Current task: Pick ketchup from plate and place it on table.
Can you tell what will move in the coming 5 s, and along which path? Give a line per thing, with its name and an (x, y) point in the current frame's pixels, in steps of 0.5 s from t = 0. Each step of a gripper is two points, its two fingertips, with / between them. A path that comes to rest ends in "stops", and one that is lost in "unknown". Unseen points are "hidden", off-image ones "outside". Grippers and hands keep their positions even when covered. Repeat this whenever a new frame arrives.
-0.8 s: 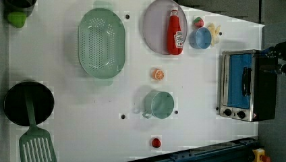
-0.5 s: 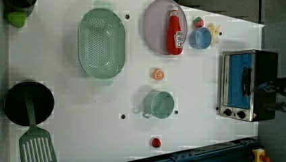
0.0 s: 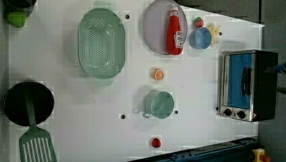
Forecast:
red ketchup bottle: (175, 33) (175, 33) (175, 33) (175, 33) (175, 33) (175, 29) (176, 26) (184, 31) (227, 33) (250, 49) (222, 81)
robot gripper: (265, 71)/(276, 89) (235, 63)/(244, 75) (205, 55)/(211, 60) (175, 46)/(178, 46) (169, 40)/(176, 40) (165, 36)/(173, 36) (165, 34)/(172, 34) (173, 39)/(181, 38) (213, 40)/(220, 41) (234, 55)/(243, 56) (209, 87)/(217, 87)

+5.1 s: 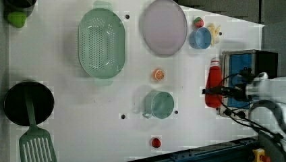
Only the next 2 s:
red ketchup bottle: (214, 85) (198, 85) (190, 85) stops
robot gripper: (202, 91)/(210, 91) (187, 89)/(195, 89) (192, 85)/(202, 91) (230, 74)/(242, 88) (273, 79)/(285, 94)

